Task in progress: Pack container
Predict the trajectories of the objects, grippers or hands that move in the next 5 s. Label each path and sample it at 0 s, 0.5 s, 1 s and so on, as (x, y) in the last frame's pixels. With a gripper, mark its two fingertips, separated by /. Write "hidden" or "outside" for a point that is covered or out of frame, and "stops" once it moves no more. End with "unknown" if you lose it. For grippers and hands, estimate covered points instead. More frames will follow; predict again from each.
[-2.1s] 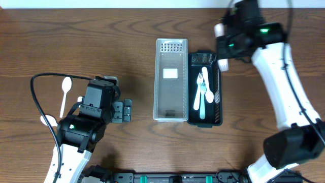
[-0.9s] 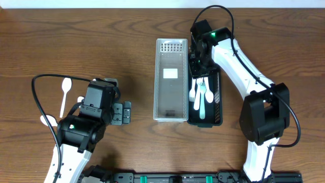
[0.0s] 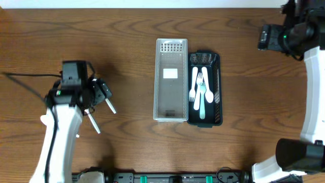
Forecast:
white plastic spoon: (104, 96) (104, 96) (103, 96) (103, 96) (103, 96) (104, 99) (135, 92) (166, 87) (168, 95) stops
robot's left gripper: (81, 103)/(103, 90) (91, 103)/(111, 91) (93, 102)/(112, 91) (93, 100)/(112, 90) (101, 98)/(105, 97) (104, 99)/(104, 99) (136, 71)/(136, 71) (167, 86)/(168, 87) (162, 90)/(174, 92) (118, 79)/(144, 78) (76, 104)/(97, 86)
robot's right gripper: (260, 40)/(288, 45) (265, 41)/(292, 47) (264, 42)/(291, 49) (264, 42)/(291, 49) (264, 42)/(291, 49) (264, 42)/(291, 49) (264, 42)/(291, 49) (264, 42)/(291, 49) (263, 42)/(291, 49) (262, 44)/(291, 49) (259, 48)/(288, 52)

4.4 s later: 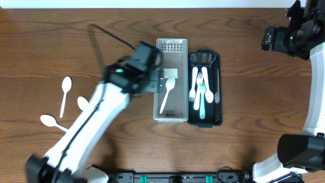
robot's left gripper: (134, 79)/(158, 81) (76, 98)/(99, 81) (80, 122)/(98, 103) (79, 124)/(97, 105) (83, 123)/(100, 106) (85, 124)/(102, 109) (91, 120)/(96, 115) (92, 119)/(95, 116) (91, 118)/(95, 113) (89, 116)/(95, 111) (90, 115)/(93, 112)
robot's right gripper: (262, 43)/(292, 48) (260, 47)/(289, 52) (258, 53)/(287, 57) (258, 56)/(286, 61) stops

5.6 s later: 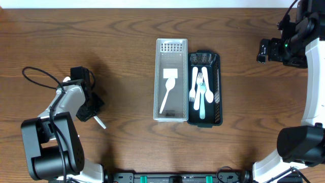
white plastic spoon: (91, 112) (106, 94) (153, 82) (169, 85) (165, 85) stops
robot's left gripper: (92, 114)/(92, 114) (107, 90)/(107, 90) (162, 75)/(163, 75) (167, 87)/(171, 88) (130, 74)/(151, 75) (43, 83)/(68, 70) (60, 92)/(80, 85) (57, 92)/(77, 87) (60, 95)/(78, 90) (67, 94)/(71, 93) (69, 94)/(70, 94)

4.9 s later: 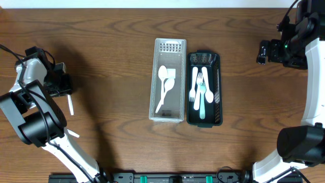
white plastic spoon: (69, 94) (81, 91) (149, 76) (171, 78) (174, 86) (175, 90) stops
white plastic spoon: (58, 126) (58, 126) (58, 126) (58, 126) (58, 126) (58, 126) (58, 126) (58, 126) (60, 124) (65, 121) (84, 105)
robot's left gripper: (69, 94)/(69, 94) (79, 87)/(79, 86) (151, 69)/(152, 69) (170, 82)/(170, 82) (147, 68)/(164, 72) (37, 101)/(58, 78) (41, 130)/(53, 107) (54, 132)/(65, 111) (58, 128)/(66, 113) (62, 121)/(62, 120) (77, 109)/(77, 108)

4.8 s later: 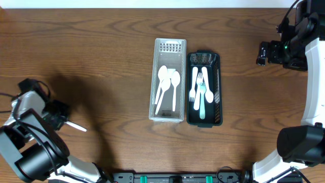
white plastic spoon: (67, 122) (111, 80) (147, 85) (168, 88) stops
robot's left gripper: (66, 121)/(66, 121) (112, 73)/(113, 72) (164, 76)/(164, 76) (164, 82)/(171, 84) (138, 54)/(164, 60) (71, 38)/(99, 31) (68, 54)/(96, 47) (74, 88)/(103, 81) (75, 104)/(103, 98) stops
robot's right gripper: (257, 61)/(286, 66) (257, 61)/(286, 65) (257, 61)/(286, 65) (257, 61)/(286, 65) (251, 45)/(280, 47) (227, 10)/(256, 5) (253, 40)/(281, 41) (260, 75)/(292, 78) (254, 97)/(286, 100) (250, 109)/(281, 112) (248, 116)/(280, 117)

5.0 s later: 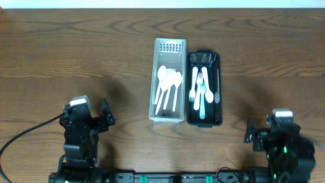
robot's left gripper: (76, 106)/(104, 100) (76, 106)/(104, 100) (76, 106)/(104, 100) (76, 106)/(104, 100) (76, 107)/(104, 100) (70, 100)/(100, 95) (82, 101)/(110, 100) (90, 103)/(117, 104) stops
robot's right gripper: (248, 116)/(280, 117) (240, 100)/(272, 96) (232, 104)/(260, 99) stops

